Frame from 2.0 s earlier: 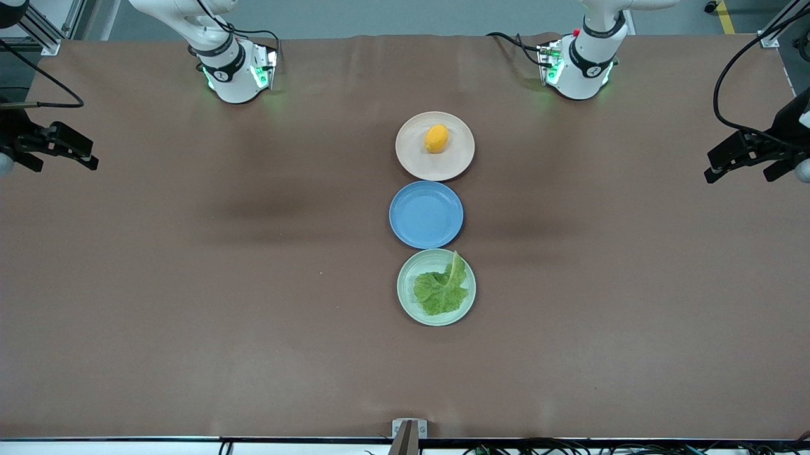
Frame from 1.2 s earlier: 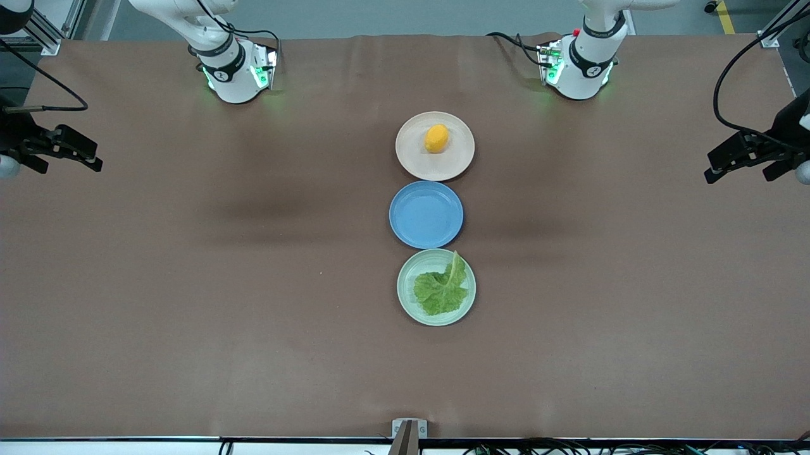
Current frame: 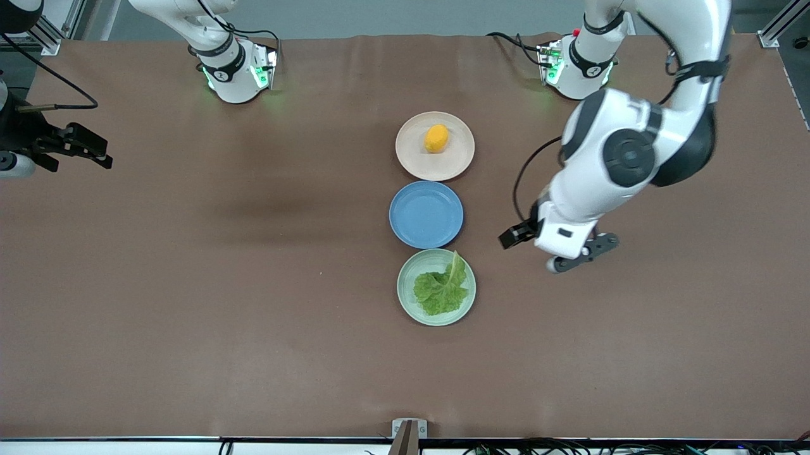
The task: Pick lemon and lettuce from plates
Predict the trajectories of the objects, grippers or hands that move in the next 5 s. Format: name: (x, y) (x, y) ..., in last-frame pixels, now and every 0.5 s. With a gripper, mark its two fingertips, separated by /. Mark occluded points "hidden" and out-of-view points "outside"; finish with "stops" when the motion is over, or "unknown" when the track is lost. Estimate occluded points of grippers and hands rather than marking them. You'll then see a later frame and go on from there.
green lettuce leaf: (442, 287) (442, 287) (442, 287) (442, 287) (442, 287) (442, 286) (463, 279) (496, 269) (529, 259) (551, 251) (567, 244)
robot's left gripper: (508, 243)/(544, 227) (456, 265)/(478, 237) (430, 283)/(448, 257) (423, 289)/(441, 265) (424, 287)/(439, 267) (427, 283)/(434, 273) (428, 280)/(429, 279) (440, 276)/(441, 274) (513, 260)/(514, 258) (547, 229)/(549, 228) (563, 230)/(564, 229)
robot's right gripper: (59, 167)/(109, 164) (50, 171)/(101, 169) (51, 175)/(102, 173) (51, 176)/(102, 174) (106, 188)/(152, 190) (243, 165)/(284, 175) (351, 137)/(387, 148) (401, 130)/(431, 141) (412, 131)/(440, 144) (419, 135)/(445, 149) (424, 136)/(447, 147)

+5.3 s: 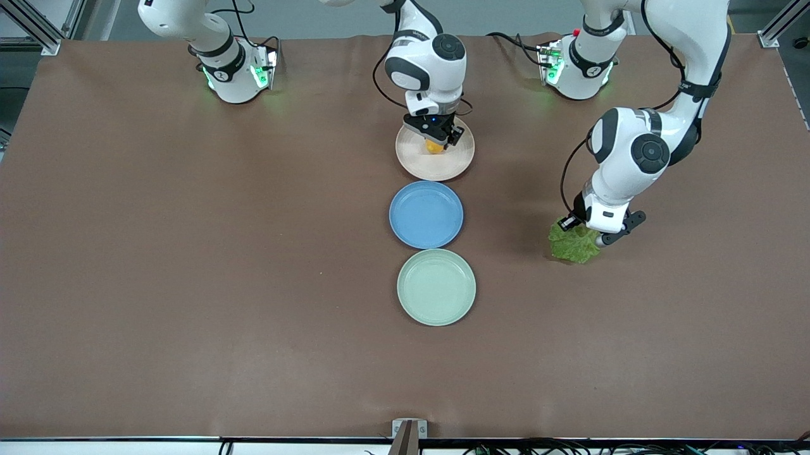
yellow lemon: (435, 139) (423, 149) (351, 194) (282, 226) (238, 235) (230, 235) stops
robot's left gripper: (566, 228)/(567, 227) (569, 227)/(570, 226) (565, 236)/(581, 227) (576, 231)/(607, 223) (632, 199)/(672, 195) (674, 164)/(722, 163) (682, 164)/(731, 163) (681, 146)/(731, 145) (681, 148)/(733, 149) (685, 150)/(738, 152) (685, 158)/(738, 160)
robot's right gripper: (428, 137)/(445, 147) (413, 146)/(432, 156) (344, 193)/(366, 200) (269, 226)/(291, 230) (223, 236)/(245, 238) (212, 235)/(233, 237) (219, 233)/(239, 234) (212, 233)/(244, 236) (171, 230)/(208, 230) (94, 215)/(139, 214) (56, 202)/(106, 203)

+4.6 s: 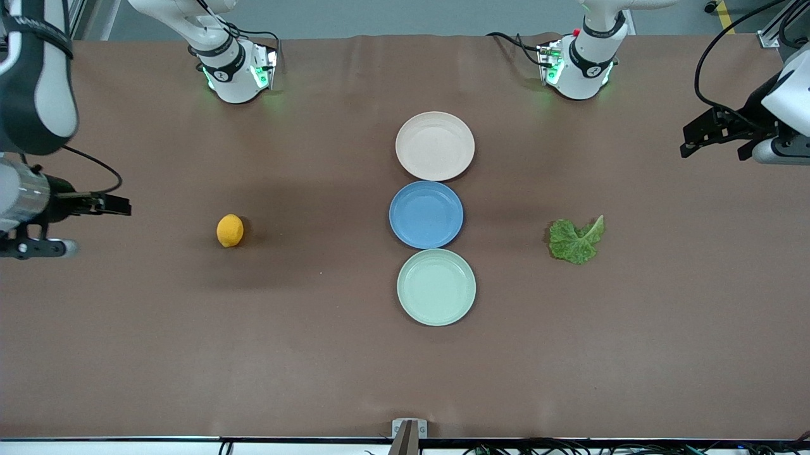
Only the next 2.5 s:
robot's right gripper: (80, 210)/(127, 210) (58, 203)/(108, 203) (54, 199)/(103, 199) (52, 185)/(102, 184) (44, 170)/(95, 169) (34, 157)/(87, 157)

